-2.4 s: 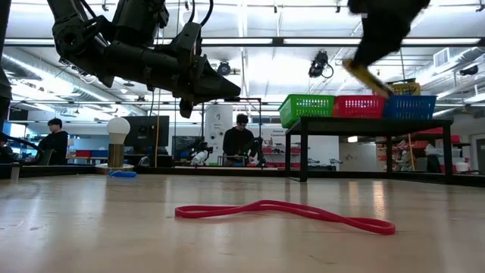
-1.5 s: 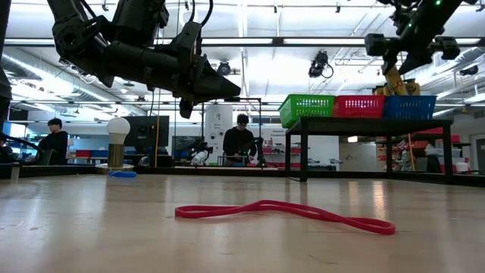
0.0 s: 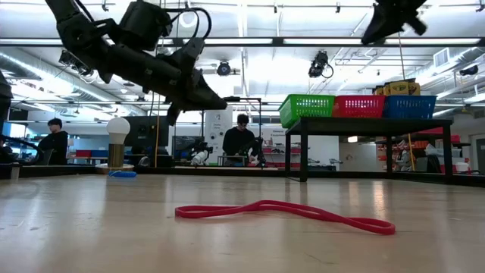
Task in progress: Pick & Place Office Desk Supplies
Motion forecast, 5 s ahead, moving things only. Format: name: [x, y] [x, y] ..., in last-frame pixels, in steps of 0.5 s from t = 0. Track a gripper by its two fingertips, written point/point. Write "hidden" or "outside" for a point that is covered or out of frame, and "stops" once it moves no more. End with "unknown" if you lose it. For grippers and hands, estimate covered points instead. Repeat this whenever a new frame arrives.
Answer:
red rubber band: [285, 215] [285, 215] [285, 215] [285, 215] [297, 205] [308, 196] [311, 62] [339, 49] hidden hidden hidden
robot's left gripper: [228, 105]/[228, 105] [195, 123]/[195, 122] [205, 112]/[205, 112] [216, 110]/[216, 110] [190, 128]/[189, 127] [188, 130]/[188, 130] [194, 125]/[195, 123] [203, 118]/[204, 116] [226, 114]/[226, 113] [185, 125]/[185, 125] [125, 155]/[132, 156]
robot's right gripper: [362, 43]/[364, 44] [330, 26]/[330, 27] [330, 85]/[329, 92] [300, 126]/[294, 136] [284, 205]/[280, 199] [288, 209]/[288, 208] [307, 63]/[307, 64] [334, 41]/[334, 41] [352, 96]/[352, 96] [345, 86]/[355, 86] [321, 59]/[322, 60]

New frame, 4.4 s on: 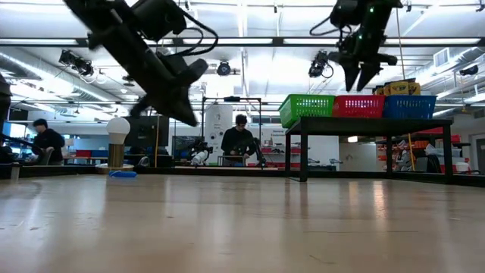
blue coil keychain: [123, 174] [123, 174] [123, 174] [123, 174] [138, 172] [161, 163] [201, 131] [238, 107] [270, 83] [272, 74] [296, 44]
robot's left gripper: [200, 124]/[200, 124] [130, 148]/[134, 148] [128, 157]/[136, 156] [124, 168]/[128, 167] [122, 176]/[123, 176] [156, 164]/[156, 163] [193, 138]/[193, 137] [214, 100]/[214, 99] [261, 82]/[261, 81] [265, 72]/[265, 70] [245, 51]/[247, 42]
robot's right gripper: [348, 93]/[358, 93] [325, 63]/[327, 64] [310, 41]/[311, 42] [306, 35]/[306, 35] [305, 33]/[305, 33] [305, 33]/[306, 33] [302, 61]/[303, 62] [296, 82]/[299, 92] [277, 68]/[281, 87] [277, 72]/[278, 79] [297, 43]/[297, 45]

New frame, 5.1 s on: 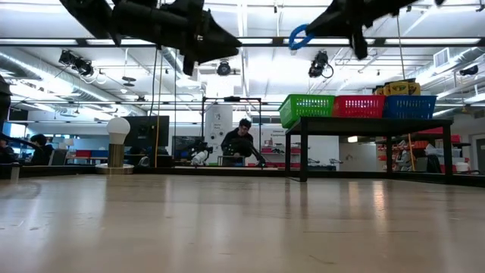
robot's left gripper: [239, 51]/[242, 44] [213, 80]/[213, 80] [211, 86]/[211, 85] [209, 93]/[210, 92] [209, 91]/[210, 90] [209, 91]/[210, 90] [209, 91]/[209, 90] [209, 91]/[210, 90] [209, 75]/[209, 75] [208, 73]/[208, 73] [192, 67]/[192, 67]
robot's right gripper: [303, 36]/[304, 37] [315, 73]/[316, 73] [318, 94]/[323, 95] [315, 102]/[316, 102] [316, 109]/[317, 109] [309, 94]/[310, 94] [314, 102]/[314, 102] [321, 105]/[322, 105] [313, 70]/[313, 71] [313, 53]/[313, 54] [350, 45]/[350, 45]

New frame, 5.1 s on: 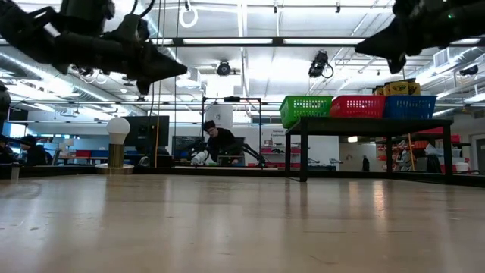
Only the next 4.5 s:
robot's left gripper: [189, 68]/[189, 68] [159, 71]/[159, 71] [140, 72]/[140, 72] [139, 83]/[139, 83] [137, 86]/[138, 85] [139, 82]/[139, 81] stops
robot's right gripper: [354, 49]/[354, 49] [373, 42]/[373, 42] [372, 60]/[372, 60] [369, 77]/[369, 77] [369, 86]/[369, 87] stops

